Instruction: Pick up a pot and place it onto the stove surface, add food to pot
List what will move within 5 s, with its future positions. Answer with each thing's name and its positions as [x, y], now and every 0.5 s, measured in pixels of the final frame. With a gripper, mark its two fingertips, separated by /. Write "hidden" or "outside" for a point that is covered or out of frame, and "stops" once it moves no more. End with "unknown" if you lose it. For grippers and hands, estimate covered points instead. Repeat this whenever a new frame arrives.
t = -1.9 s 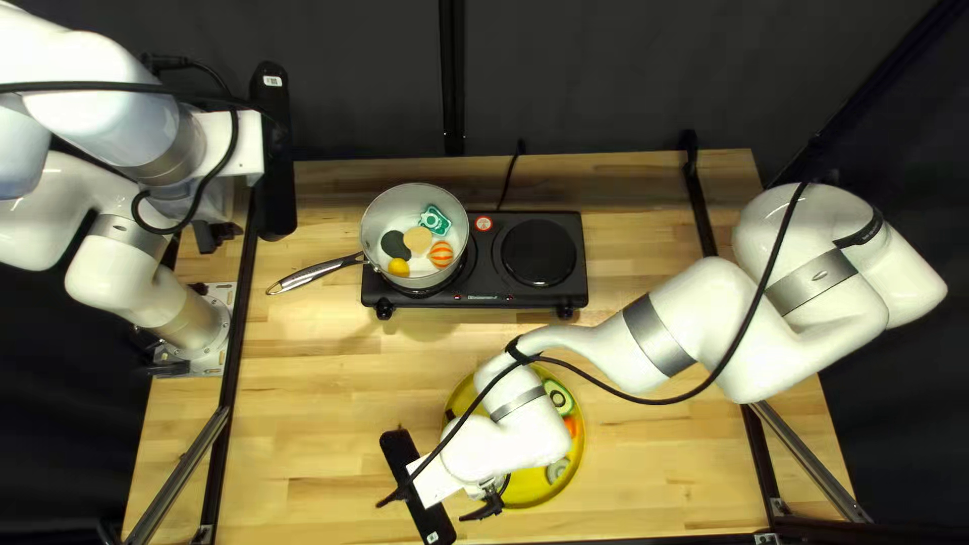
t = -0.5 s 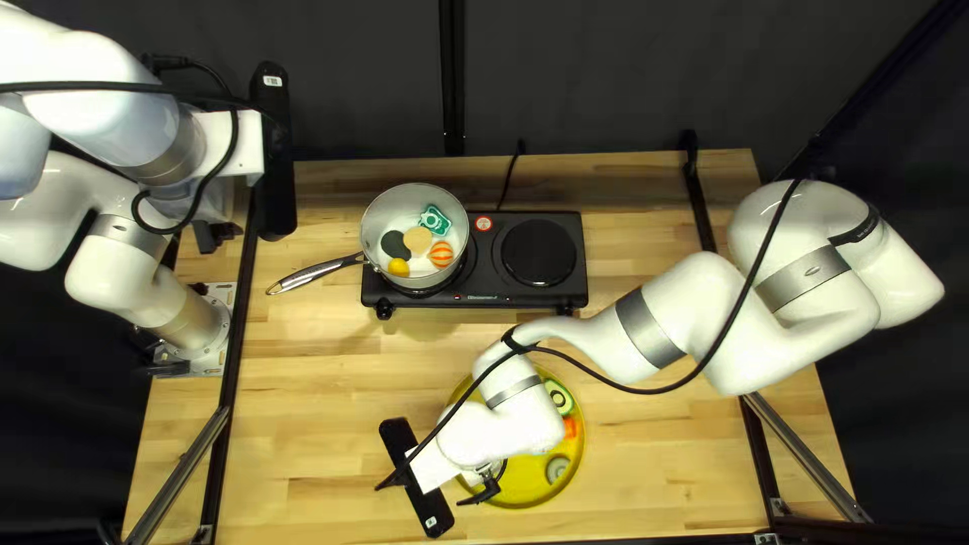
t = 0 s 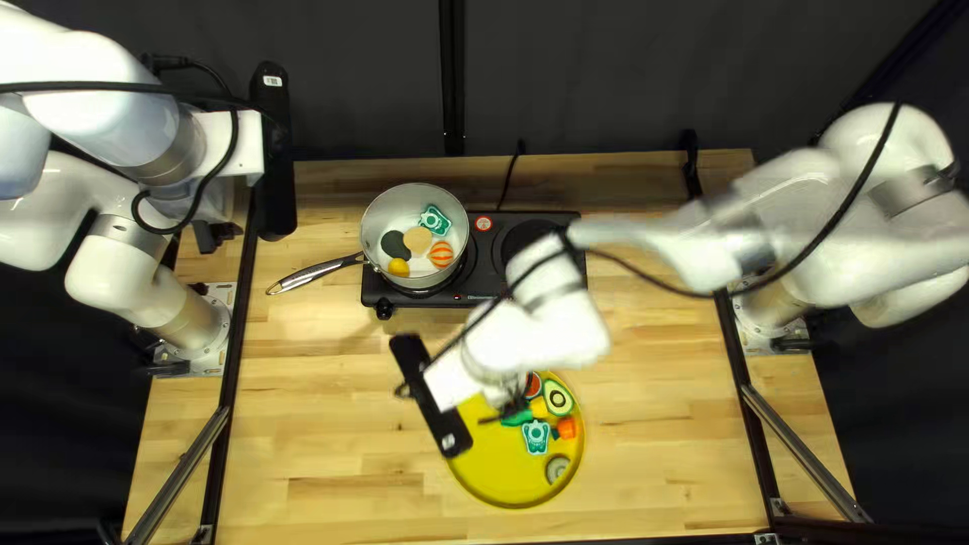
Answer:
red toy tomato: hidden [457, 267] [439, 252] [427, 243] [419, 257] stops
right gripper: [509, 391]/[497, 366] [464, 278]/[452, 254] [446, 262]/[435, 240] [442, 259]/[420, 225] [468, 266]/[441, 216] [545, 413]/[518, 357] [548, 444]/[524, 388] [546, 469]/[527, 412] [535, 478]/[523, 420] [529, 483]/[525, 424] [539, 479]/[544, 421]

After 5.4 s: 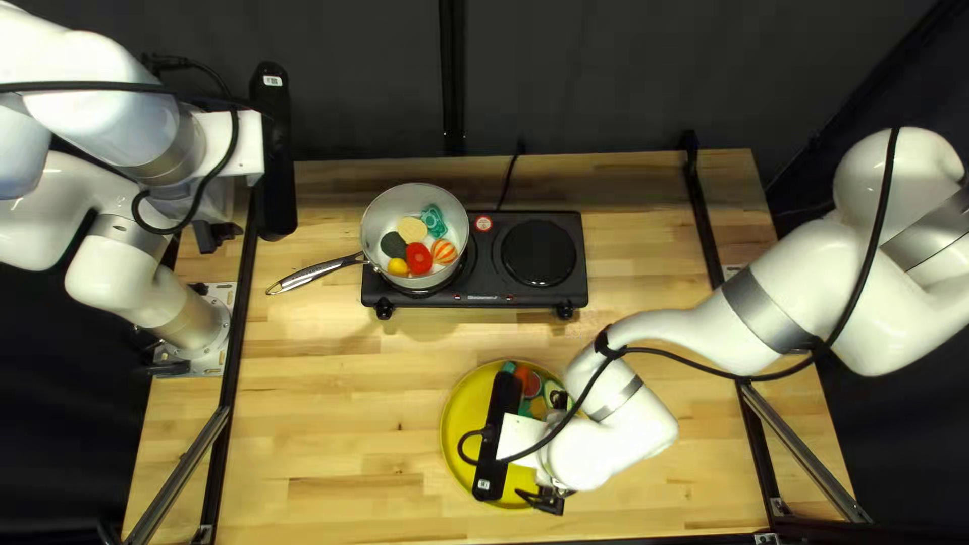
teal toy pepper slice: hidden hidden hidden hidden hidden hidden hidden hidden [464, 265] [437, 253] [433, 256]
right gripper: [545, 475]/[557, 418] [539, 472]/[556, 416] [533, 469]/[556, 414] [531, 461]/[551, 414] [530, 452]/[546, 415] [529, 443]/[541, 416] [515, 383]/[523, 358] [492, 314]/[496, 289] [469, 276]/[467, 252] [448, 265]/[442, 241] [442, 265]/[434, 244]

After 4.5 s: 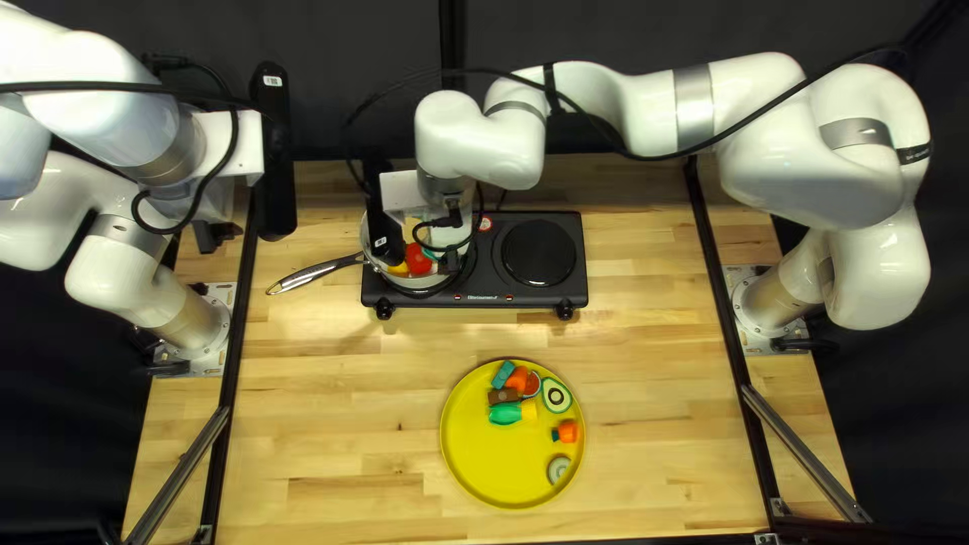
right gripper: [448, 265]/[442, 241] [442, 265]/[435, 244] [442, 265]/[434, 244] [449, 273]/[431, 227] [464, 295]/[446, 242] [526, 411]/[514, 352] [559, 471]/[543, 412] [556, 456]/[539, 399] [553, 442]/[536, 384] [550, 437]/[534, 383] [544, 419]/[530, 373]

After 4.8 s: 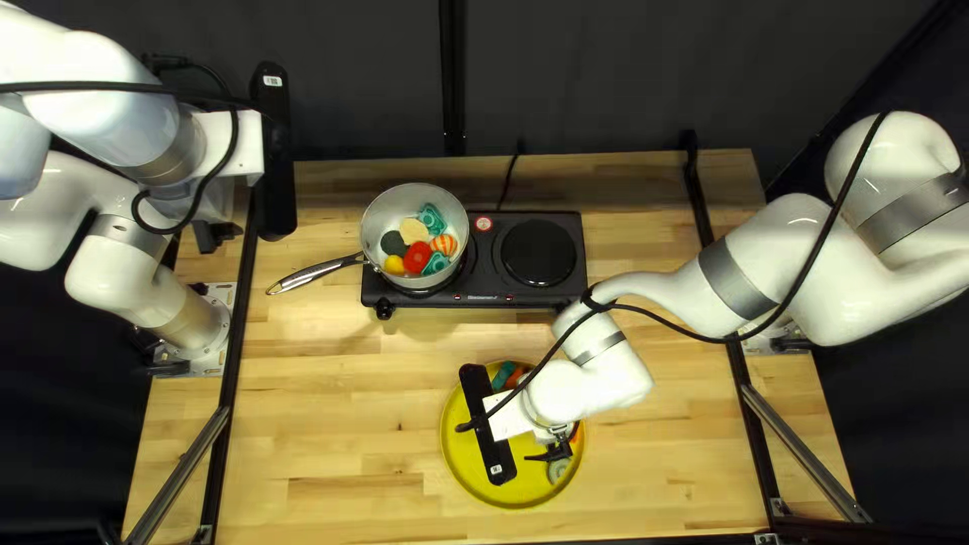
yellow toy food with green leaves: hidden hidden hidden [504, 312] [451, 223] [427, 204] [428, 230] stops
right gripper: [547, 434]/[531, 385] [540, 397]/[528, 357] [534, 359]/[524, 329] [527, 321]/[521, 301] [471, 231]/[465, 213] [447, 212]/[441, 194] [453, 249]/[446, 229] [483, 323]/[473, 290] [514, 397]/[500, 351] [541, 461]/[524, 404] [539, 451]/[522, 394]

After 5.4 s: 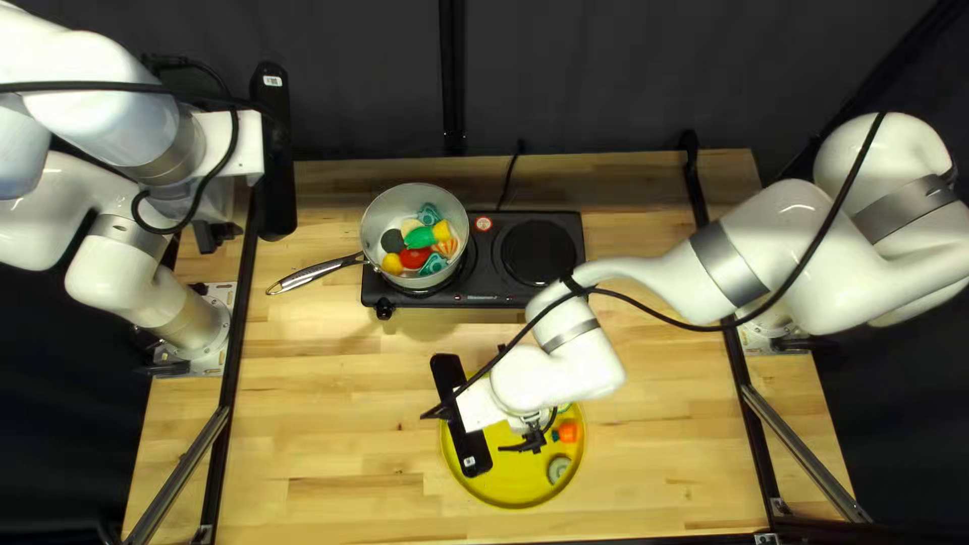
right gripper: [535, 431]/[516, 374] [516, 425]/[500, 370] [512, 414]/[500, 378] [507, 404]/[501, 386] [511, 391]/[505, 373] [499, 337]/[491, 319] [471, 278]/[463, 262] [456, 253]/[448, 236] [440, 228]/[433, 211] [448, 236]/[428, 200] [459, 243]/[431, 195]

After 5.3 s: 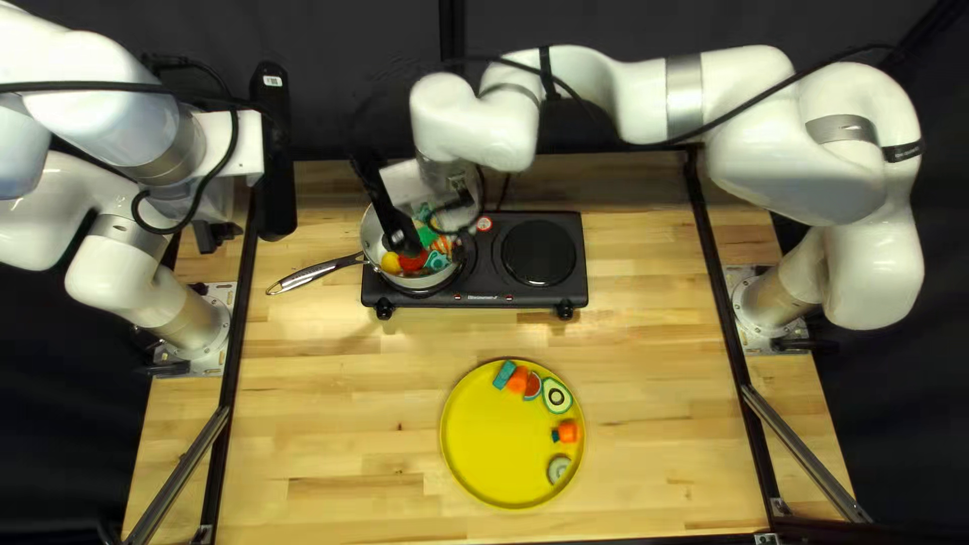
right gripper: [468, 245]/[439, 197] [548, 385]/[521, 330] [543, 391]/[519, 336] [539, 398]/[517, 342] [535, 404]/[515, 348] [533, 406]/[513, 350] [530, 411]/[511, 355] [528, 419]/[509, 363] [526, 421]/[506, 366] [523, 413]/[505, 362] [519, 397]/[510, 372]

